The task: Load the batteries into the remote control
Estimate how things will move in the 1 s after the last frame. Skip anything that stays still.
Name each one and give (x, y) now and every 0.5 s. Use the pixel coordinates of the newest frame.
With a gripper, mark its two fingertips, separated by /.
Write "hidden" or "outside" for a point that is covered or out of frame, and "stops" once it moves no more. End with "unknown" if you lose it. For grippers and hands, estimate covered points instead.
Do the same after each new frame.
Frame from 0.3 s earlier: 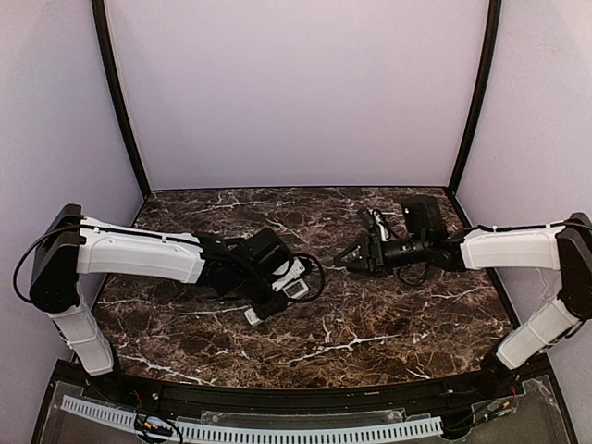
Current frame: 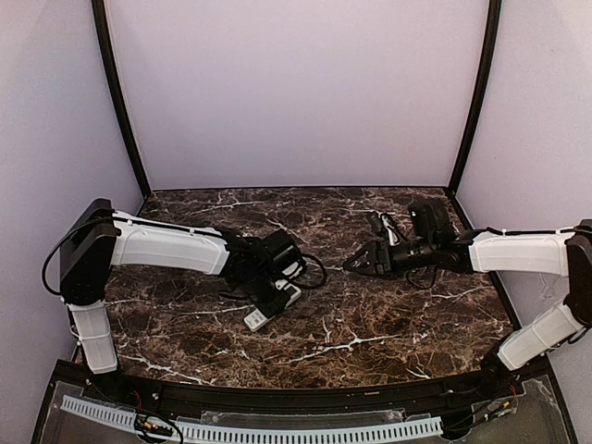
robot's left gripper: (270, 301)/(280, 311) (267, 303)/(279, 312) (264, 284)/(293, 305)
robot's right gripper: (344, 266)/(359, 271) (346, 271)/(361, 274) (353, 257)/(370, 259)

